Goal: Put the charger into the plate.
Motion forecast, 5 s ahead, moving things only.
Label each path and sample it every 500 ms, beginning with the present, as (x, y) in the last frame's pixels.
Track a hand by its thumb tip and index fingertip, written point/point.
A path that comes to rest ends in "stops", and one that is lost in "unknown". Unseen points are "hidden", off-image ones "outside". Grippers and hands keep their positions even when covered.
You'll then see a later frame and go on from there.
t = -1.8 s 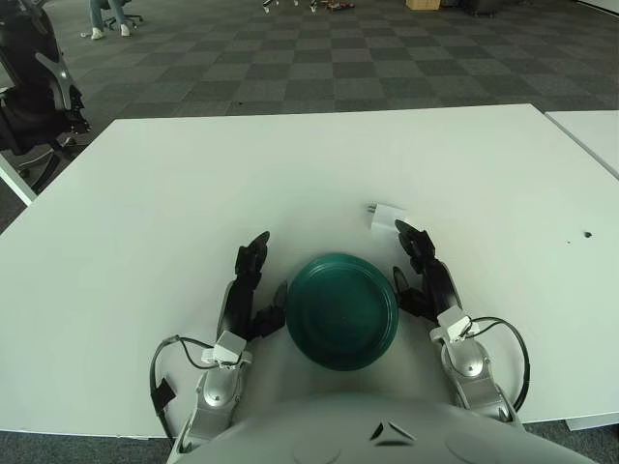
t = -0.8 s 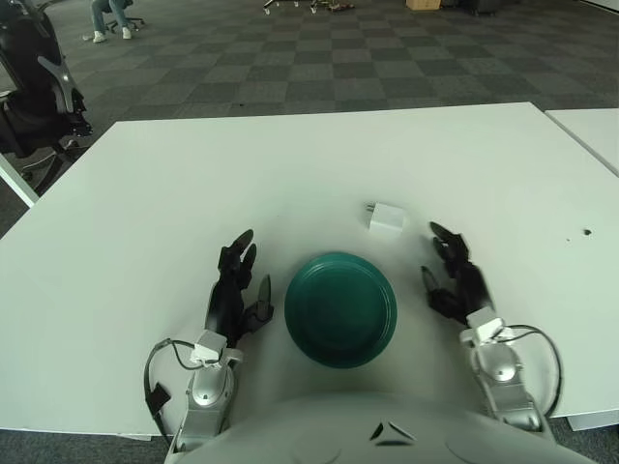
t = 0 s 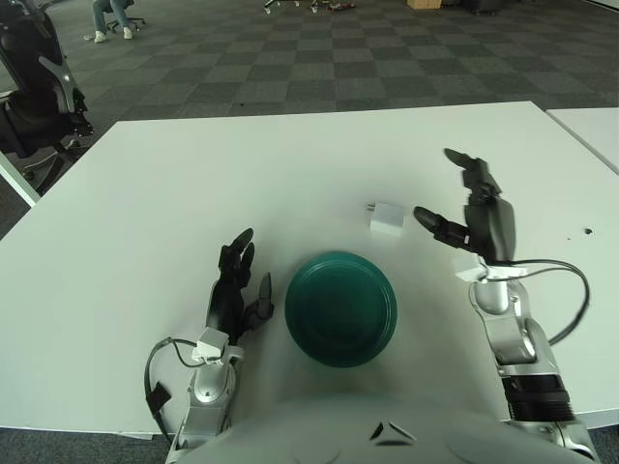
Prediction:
white charger: (387, 218) (387, 218) (387, 218) hidden hidden hidden hidden hidden (439, 207) (446, 207) (443, 199)
left robot hand: (268, 274)/(251, 229) (268, 273)/(251, 229) (274, 258)/(257, 218) (277, 256)/(259, 216) (280, 254)/(262, 215) (283, 251)/(264, 212) (286, 246)/(268, 209) stops
right robot hand: (415, 210)/(445, 150) (359, 230)/(368, 174) (348, 236)/(352, 189) (359, 234)/(361, 190) (369, 231)/(371, 190) (378, 230)/(378, 191) (385, 230)/(382, 193) (396, 227)/(395, 196) (413, 220)/(420, 200) (419, 220)/(427, 199) (419, 213)/(424, 191)

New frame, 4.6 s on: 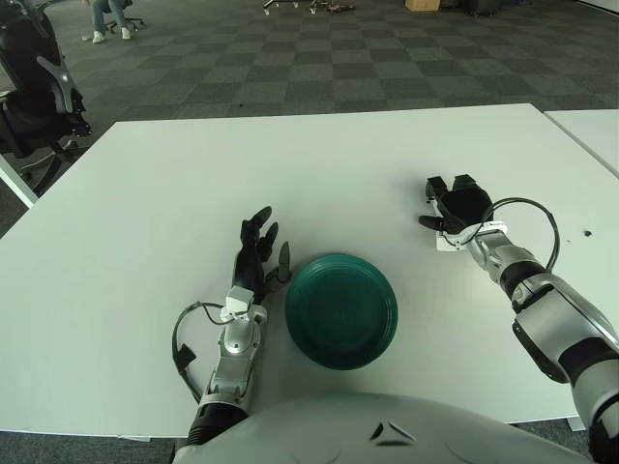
white charger: (447, 207) (442, 197) (437, 186) (432, 176) hidden hidden hidden hidden hidden hidden hidden
left robot hand: (287, 243)/(270, 207) (286, 241)/(270, 207) (285, 240)/(270, 208) (283, 239)/(270, 208) (288, 245)/(277, 212) (292, 251)/(284, 217) (295, 255)/(289, 219) (293, 246)/(285, 213) (292, 238)/(280, 207) (292, 234)/(280, 204) (293, 230)/(283, 200)
right robot hand: (420, 219)/(428, 199) (418, 212)/(423, 189) (417, 204)/(417, 179) (416, 196)/(411, 169) (388, 259)/(367, 228) (359, 323)/(323, 287) (337, 374)/(288, 335) (340, 380)/(290, 343) (343, 386)/(293, 351) (347, 384)/(291, 346) (352, 377)/(286, 334)

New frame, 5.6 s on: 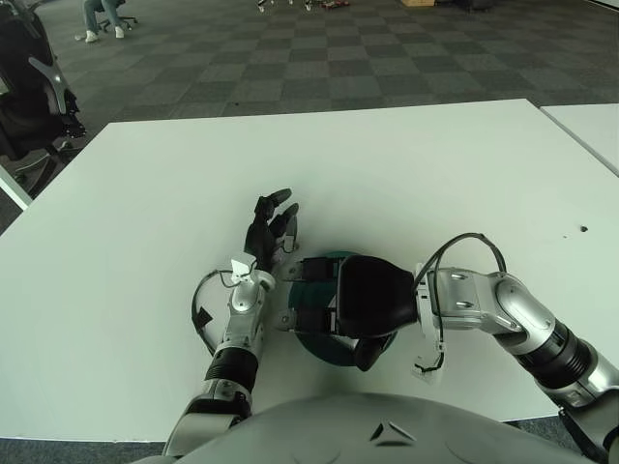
left robot hand: (295, 217)/(289, 190) (291, 193)/(275, 173) (300, 220)/(277, 189) (289, 260)/(273, 224) (278, 300)/(268, 259) (268, 322)/(263, 279) (260, 320)/(256, 279) (262, 311)/(257, 271) (268, 296)/(258, 257) (264, 296)/(252, 255) (264, 285)/(252, 247)
right robot hand: (362, 368)/(276, 322) (366, 378)/(272, 327) (359, 348)/(283, 276) (387, 326)/(332, 246) (415, 305)/(382, 216) (430, 292)/(412, 202) (426, 268)/(403, 218) (436, 282)/(426, 233) (445, 270)/(444, 227) (451, 270)/(457, 225) (447, 271)/(457, 226)

